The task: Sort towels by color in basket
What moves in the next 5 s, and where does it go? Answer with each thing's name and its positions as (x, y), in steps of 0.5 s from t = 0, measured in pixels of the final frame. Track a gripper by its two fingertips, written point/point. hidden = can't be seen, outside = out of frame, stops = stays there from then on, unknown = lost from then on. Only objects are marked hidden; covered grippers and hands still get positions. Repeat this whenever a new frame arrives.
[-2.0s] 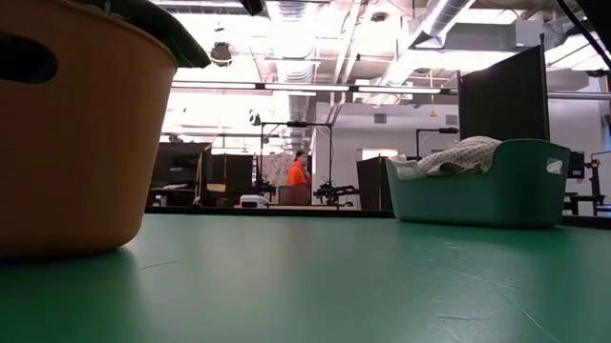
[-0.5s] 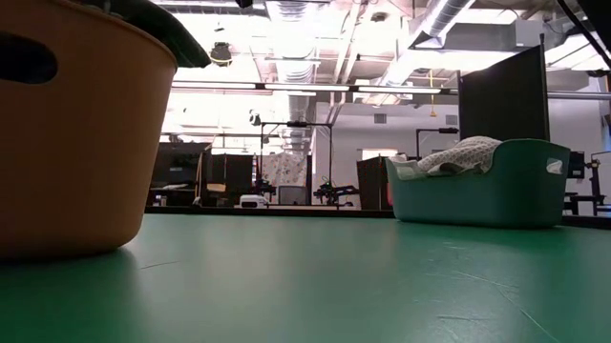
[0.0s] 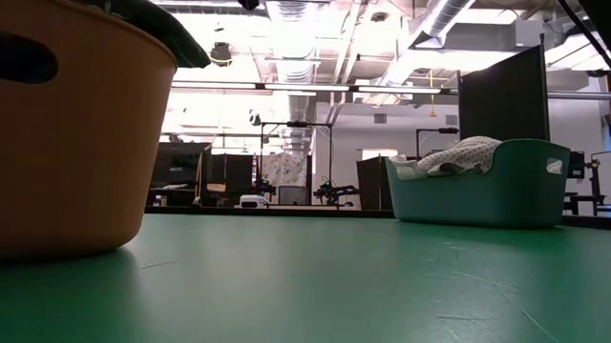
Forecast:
orange basket with towels: (74, 129) (74, 129) (74, 129) (74, 129) (67, 129) (57, 129) (51, 132) (48, 139) (45, 146) stops
robot's left gripper: (80, 158)/(71, 157) (81, 63)/(43, 21) (108, 38)/outside (82, 137)/(31, 115) (53, 23)/outside outside outside outside outside outside outside
robot's right gripper: outside outside/(203, 0) (236, 84)/(259, 108) (188, 64)/(221, 96) (183, 94)/(219, 123) outside/(83, 42) outside (56, 90)/(92, 113) outside/(7, 47) (128, 15)/(146, 37) outside

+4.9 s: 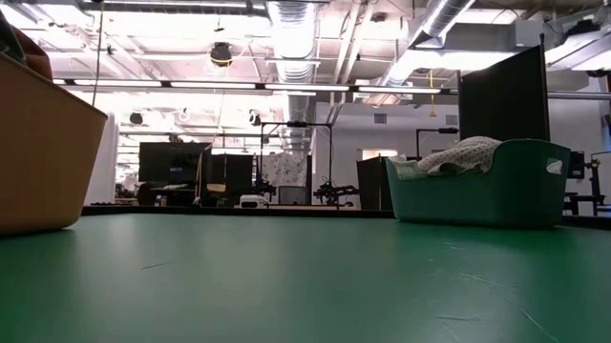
robot's left gripper: outside (152, 10)/outside (169, 64)/(171, 43) (181, 88)/(183, 73) (182, 101)/(182, 93) (181, 106)/(181, 103) (179, 118)/(179, 116) (183, 91)/(183, 91) (182, 94)/(182, 94) (176, 131)/(176, 131) (172, 142)/(172, 142)
robot's right gripper: outside outside (404, 8)/(405, 22) (432, 33)/(430, 48) (445, 59)/(443, 71) (441, 73)/(440, 84) (439, 111)/(440, 120) (436, 89)/(435, 90) (444, 87)/(438, 91) (453, 132)/(447, 134) (461, 153)/(455, 154)

